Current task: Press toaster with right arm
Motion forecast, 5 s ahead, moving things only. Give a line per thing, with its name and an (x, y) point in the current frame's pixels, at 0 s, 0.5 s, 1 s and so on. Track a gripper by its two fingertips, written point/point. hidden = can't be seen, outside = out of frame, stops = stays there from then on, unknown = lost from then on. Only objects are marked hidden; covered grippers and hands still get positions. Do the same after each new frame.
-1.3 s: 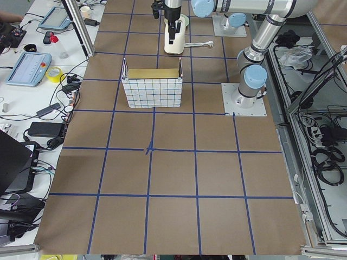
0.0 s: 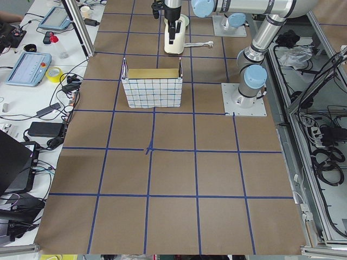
right gripper: (174, 18)/(174, 18) (174, 20)/(174, 20) (174, 22)/(174, 22) (174, 24)/(174, 24) (174, 27)/(174, 27) (174, 29)/(174, 29) (174, 30)/(174, 30) (174, 31)/(174, 31) (174, 33)/(174, 33) (174, 36)/(174, 36) (174, 37)/(174, 37)

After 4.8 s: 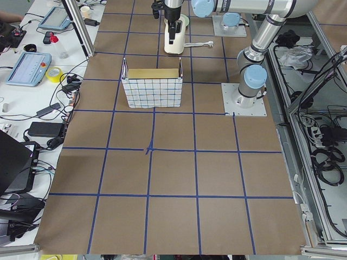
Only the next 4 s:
right gripper: (174, 37)/(174, 37) (174, 37)/(174, 37) (174, 37)/(174, 37) (174, 37)/(174, 37) (174, 36)/(174, 36) (174, 32)/(174, 32) (174, 25)/(174, 25) (174, 20)/(174, 20) (174, 18)/(174, 18)

